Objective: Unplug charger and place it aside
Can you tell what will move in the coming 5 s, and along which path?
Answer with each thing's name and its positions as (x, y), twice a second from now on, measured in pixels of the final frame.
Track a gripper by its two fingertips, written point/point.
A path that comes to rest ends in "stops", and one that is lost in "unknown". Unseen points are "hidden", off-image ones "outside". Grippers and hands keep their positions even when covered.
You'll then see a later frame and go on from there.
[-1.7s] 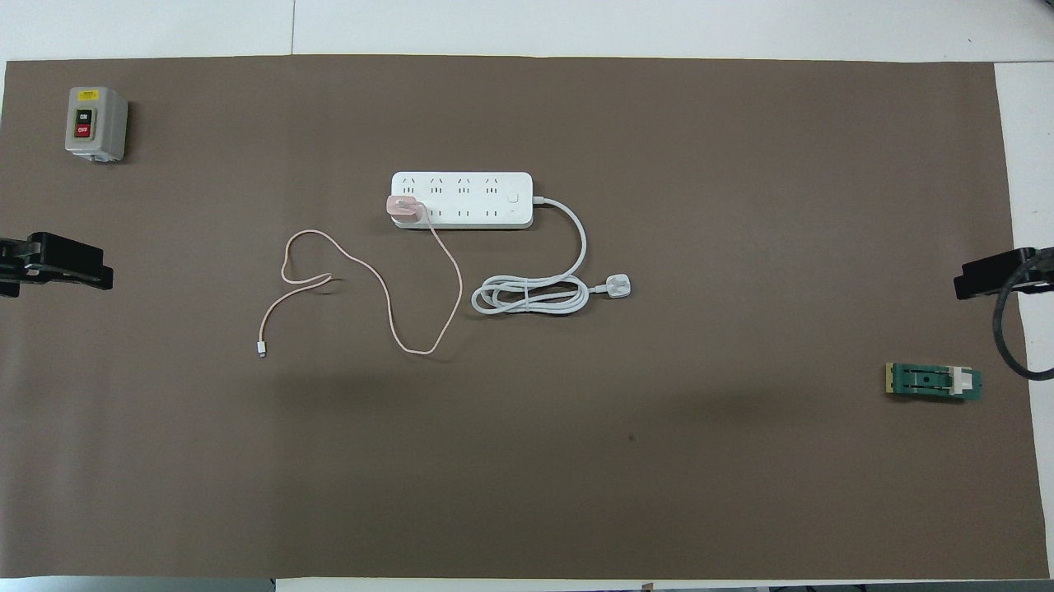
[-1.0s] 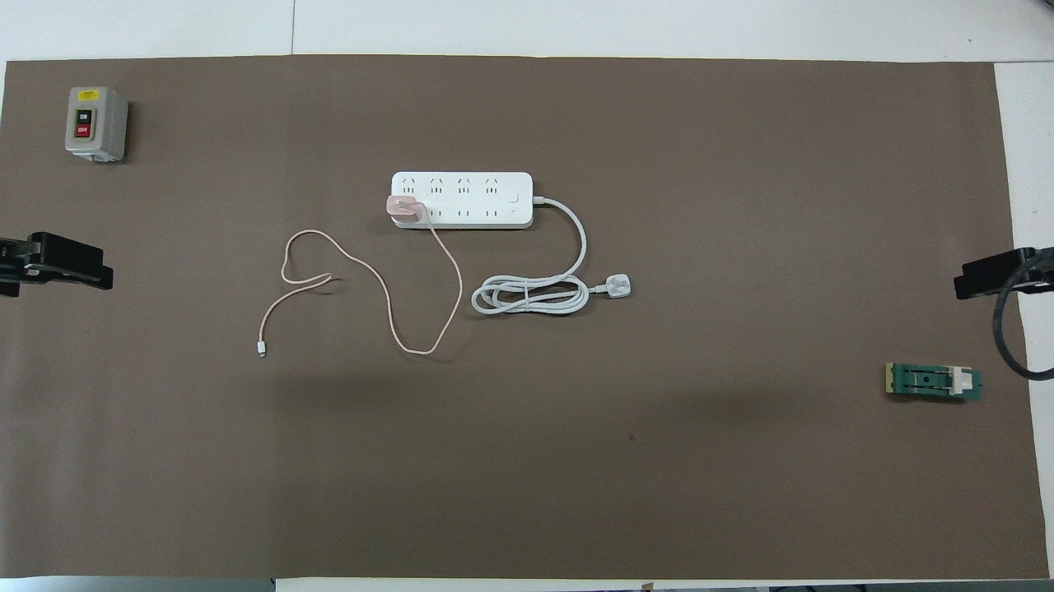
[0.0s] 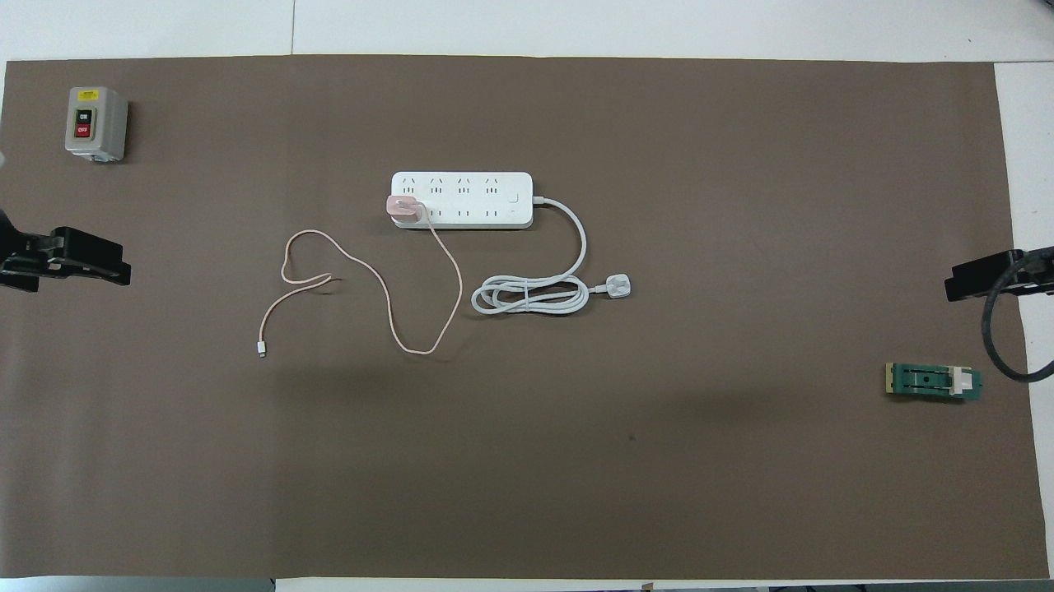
robot's left gripper: (122, 274)/(35, 282) (151, 255)/(68, 263) (137, 253)/(53, 263) (161, 235)/(81, 261) (260, 166)/(213, 220) (336, 165)/(329, 227) (389, 166)/(391, 224) (396, 169)/(398, 226) (398, 172)/(400, 223) (406, 196)/(406, 214) (406, 195)/(406, 214)
robot's right gripper: (1046, 282)/(955, 289) (1046, 282)/(954, 289) (1037, 284)/(947, 290) (1016, 287)/(927, 291) (976, 294)/(889, 289) (804, 286)/(740, 252) (670, 279)/(632, 225) (581, 266)/(559, 208) (556, 248)/(545, 189) (522, 227)/(519, 172) (505, 227)/(501, 174)

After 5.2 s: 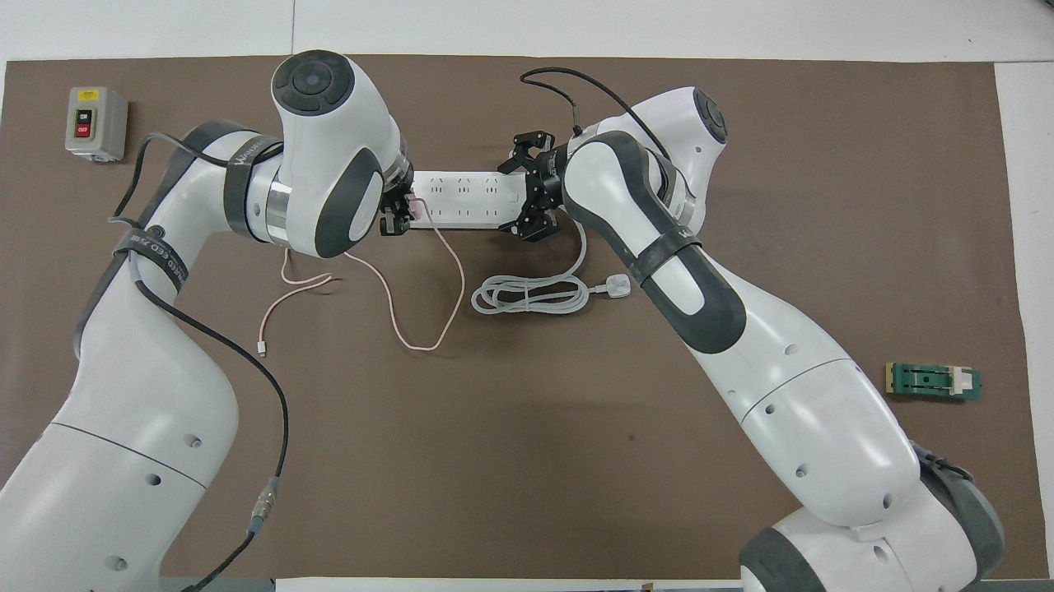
pink charger with cable: (402, 206) (402, 206) (402, 206) (366, 177) (320, 194) (247, 257) (232, 297) (227, 306) (222, 314) stops
robot's left gripper: (406, 195)/(406, 214) (406, 195)/(406, 214) (405, 195)/(405, 214) (365, 166)/(365, 187) (326, 189)/(313, 206) (255, 251)/(234, 260) (244, 297)/(224, 305) (144, 314)/(83, 341) (53, 272)/outside (52, 224)/outside (90, 204)/(11, 236)
robot's right gripper: (504, 225)/(500, 171) (507, 226)/(501, 173) (506, 224)/(501, 174) (506, 224)/(501, 174) (506, 224)/(501, 174) (506, 223)/(502, 170) (515, 205)/(511, 147) (597, 199)/(582, 136) (717, 213)/(675, 157) (863, 215)/(800, 183) (1012, 209)/(937, 204)

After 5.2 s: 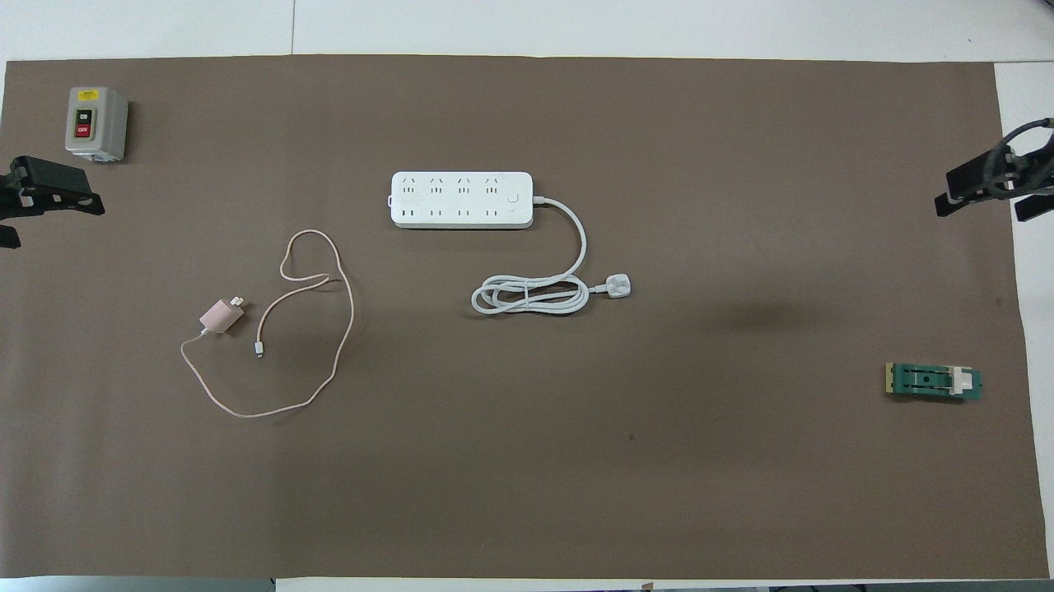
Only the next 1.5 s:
robot's left gripper: (92, 210)/(13, 241) (75, 247)/outside (97, 272)/(11, 283) (108, 283)/(20, 290)
robot's right gripper: (1052, 215)/(972, 216) outside/(1008, 298) outside/(977, 295) outside/(981, 291)

